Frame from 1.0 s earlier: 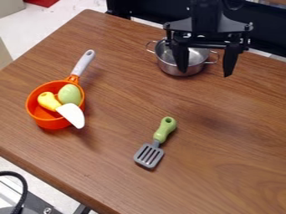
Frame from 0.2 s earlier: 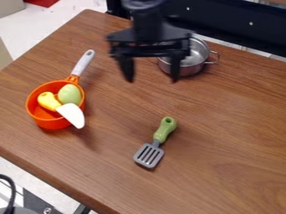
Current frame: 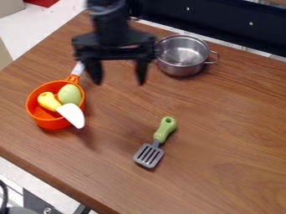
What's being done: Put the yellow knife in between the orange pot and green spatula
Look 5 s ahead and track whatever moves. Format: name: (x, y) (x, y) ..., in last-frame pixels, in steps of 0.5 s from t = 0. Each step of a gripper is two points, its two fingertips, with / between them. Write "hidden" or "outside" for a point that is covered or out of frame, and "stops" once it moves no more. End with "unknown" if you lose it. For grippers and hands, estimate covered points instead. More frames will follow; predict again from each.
toy knife with yellow handle: (62, 110) (62, 110) (62, 110) (62, 110) (62, 110) (64, 107) (62, 96) (80, 81) (99, 66) (107, 71) (108, 88)
orange pot with grey handle: (59, 97) (59, 97) (59, 97) (59, 97) (60, 98) (62, 96) (63, 92) stops
black robot gripper: (98, 84)/(142, 85) (55, 90)/(97, 89) (46, 109)/(87, 103) (55, 123)/(95, 112) (56, 136)/(97, 123) (68, 134)/(91, 126) (68, 120)/(88, 113) (82, 108)/(103, 102) (96, 96)/(118, 91) (97, 99)/(118, 98) (90, 113)/(109, 117)

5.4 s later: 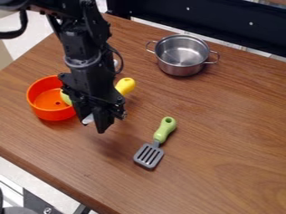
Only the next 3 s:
toy knife with yellow handle: (109, 101) (102, 108) (99, 117) (99, 122) stops
black robot gripper: (85, 125)/(101, 133) (78, 131)/(92, 140) (68, 136)/(87, 149) (62, 136)/(90, 152) (66, 126)/(99, 137) (90, 107)/(132, 110) (125, 105)/(168, 101)

